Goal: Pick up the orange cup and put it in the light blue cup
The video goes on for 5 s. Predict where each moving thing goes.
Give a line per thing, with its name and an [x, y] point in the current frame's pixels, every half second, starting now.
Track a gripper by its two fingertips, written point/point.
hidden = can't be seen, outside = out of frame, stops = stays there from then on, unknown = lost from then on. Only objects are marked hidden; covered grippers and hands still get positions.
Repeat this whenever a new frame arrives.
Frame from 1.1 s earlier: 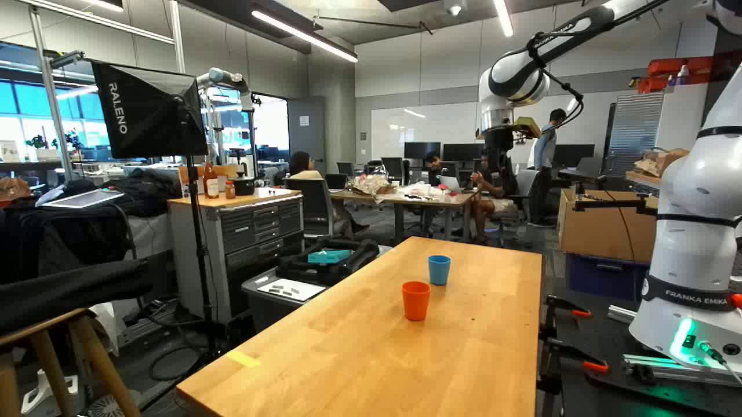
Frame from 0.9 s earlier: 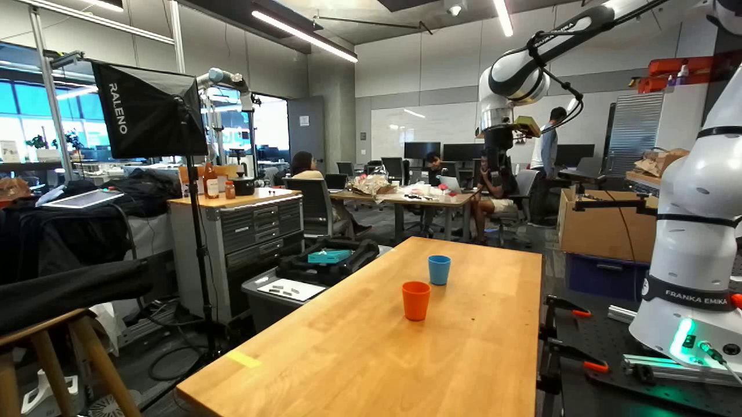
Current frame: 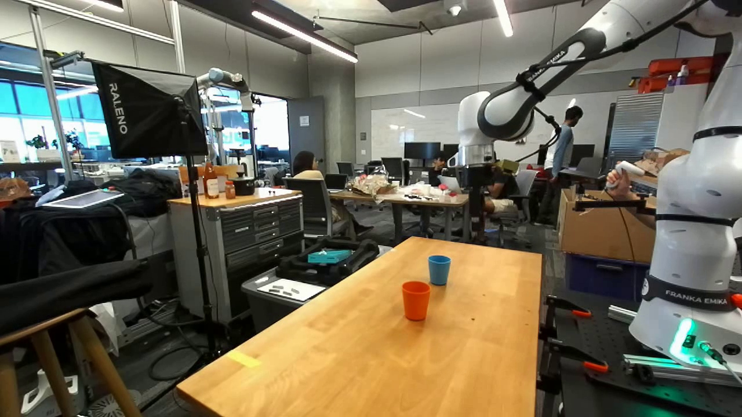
orange cup: [416, 300] [416, 300] [416, 300] [416, 300] [416, 297] [415, 292] [404, 267] [406, 232] [421, 227] [437, 229] [443, 233]
gripper: [480, 225]/[478, 230] [447, 261]/[444, 271] [424, 271]/[418, 282] [423, 281]/[417, 292] [421, 290]/[418, 295] [418, 291]/[417, 291] [407, 268]/[407, 269] [408, 228]/[407, 229] [432, 223]/[432, 223] [444, 226]/[444, 227] [449, 230]/[449, 231]

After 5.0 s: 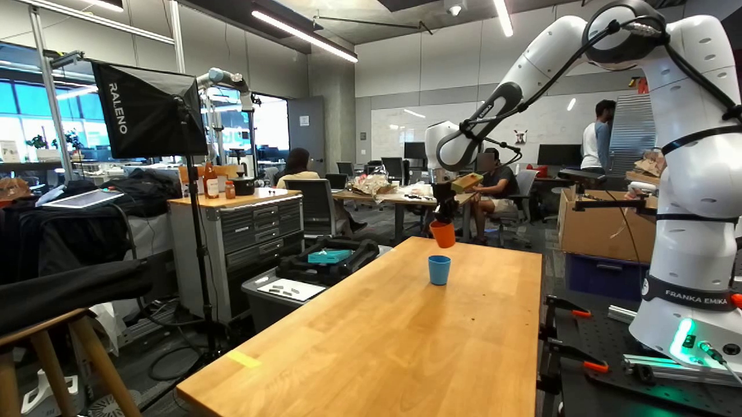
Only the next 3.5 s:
orange cup: [443, 233] [444, 240] [443, 248] [441, 256] [439, 264] stops
gripper: [449, 230]/[449, 231] [451, 238]/[450, 238] [446, 244]/[446, 245] [444, 247]/[442, 248] [447, 243]/[439, 248] [445, 237]/[433, 245] [441, 233]/[430, 242] [434, 228]/[424, 236]

